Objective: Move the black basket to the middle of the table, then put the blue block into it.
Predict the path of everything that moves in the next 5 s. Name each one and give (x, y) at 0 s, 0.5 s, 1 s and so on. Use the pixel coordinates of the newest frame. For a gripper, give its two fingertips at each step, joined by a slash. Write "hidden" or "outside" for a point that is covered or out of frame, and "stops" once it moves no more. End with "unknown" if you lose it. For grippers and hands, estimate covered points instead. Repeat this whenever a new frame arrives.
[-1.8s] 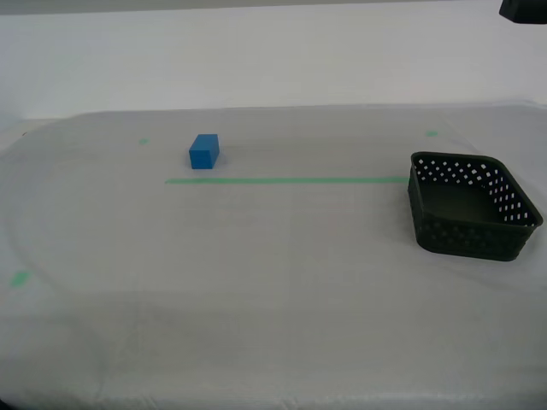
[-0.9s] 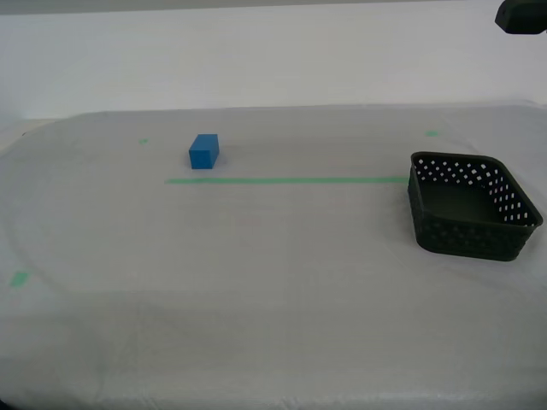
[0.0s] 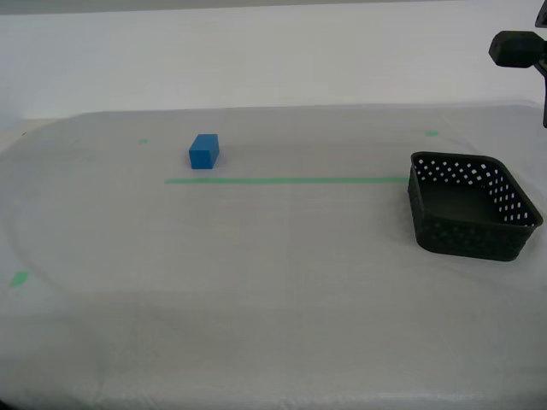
right gripper: (545, 127)/(545, 128) (514, 121)/(545, 122) (509, 122)/(545, 124) (503, 140)/(545, 143) (498, 159)/(545, 162) (492, 177)/(545, 181) (486, 195)/(545, 199) (490, 198)/(541, 202) (494, 202)/(536, 205) (497, 205)/(532, 207) (500, 196)/(518, 197)

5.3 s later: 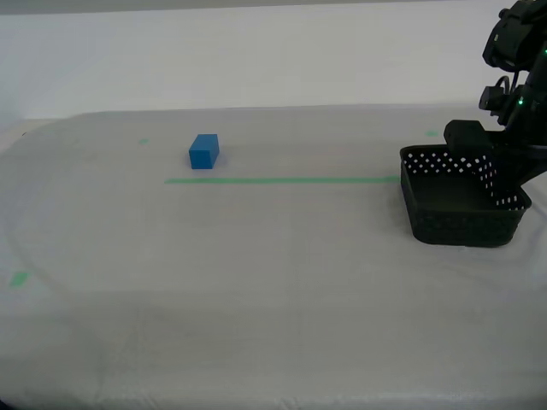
black perforated basket: (462, 196) (455, 161) (447, 92) (423, 61) (389, 57) (367, 51) (351, 41) (328, 63) (308, 95) (303, 140) (301, 166)
right gripper: (503, 190)/(509, 190) (497, 156)/(504, 155) (489, 92)/(497, 91) (462, 61)/(469, 61) (432, 59)/(440, 58) (413, 54)/(421, 53) (400, 46)/(408, 46) (376, 69)/(384, 70) (351, 98)/(358, 99) (343, 139)/(348, 139) (338, 163)/(344, 163)

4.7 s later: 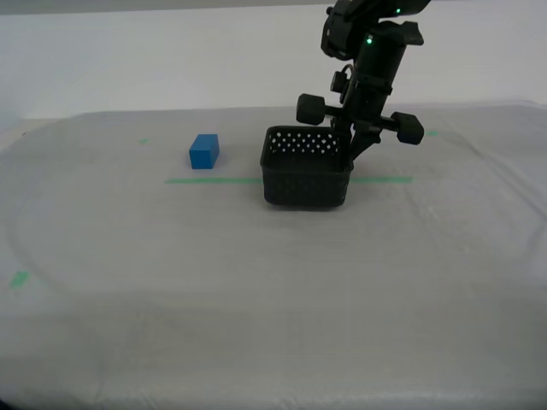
left gripper: outside outside outside outside outside (24, 29)/(29, 28) (26, 39)/(32, 38) stops
right gripper: (344, 161)/(350, 161) (333, 165)/(338, 164) (333, 166)/(338, 165) (335, 164)/(340, 163) (341, 165)/(346, 164) (343, 164)/(348, 163) (339, 158)/(346, 157) (331, 144)/(358, 143) (327, 130)/(373, 130) (386, 126)/(438, 124) (434, 122)/(492, 120)

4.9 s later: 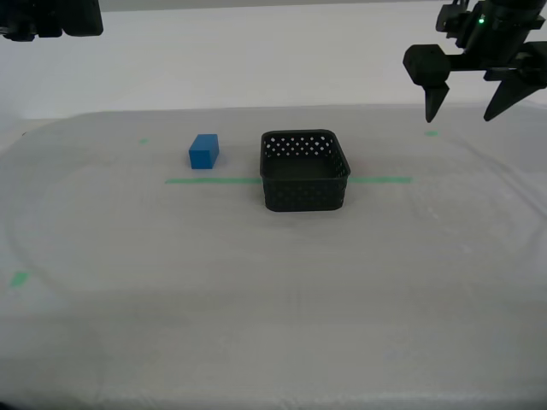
left gripper: (27, 40)/(32, 39) (27, 40)/(32, 39) (27, 39)/(32, 38) (27, 38)/(32, 37) (36, 35)/(40, 34) (46, 32)/(50, 31) (66, 30)/(68, 29) (57, 18)/(61, 17) (54, 24)/(58, 22) (94, 29)/(98, 28) (138, 44)/(142, 43)
right gripper: (429, 122)/(486, 120) (448, 120)/(506, 119) stops

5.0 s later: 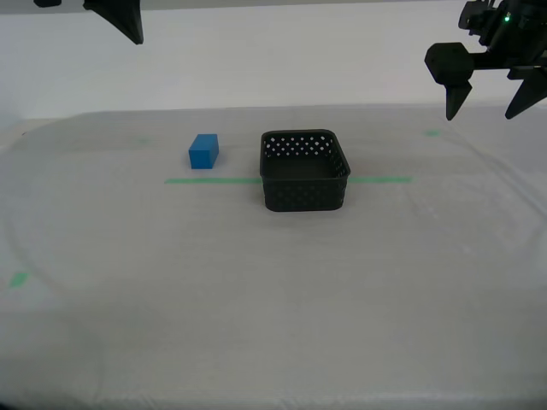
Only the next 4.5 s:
left gripper: (138, 44)/(142, 43) (147, 58)/(167, 56) (147, 63)/(186, 59) (143, 62)/(193, 57) (148, 81)/(197, 77) (165, 119)/(210, 115) (174, 134)/(216, 132) (180, 144)/(220, 142) (187, 153)/(225, 153) (190, 154)/(218, 155)

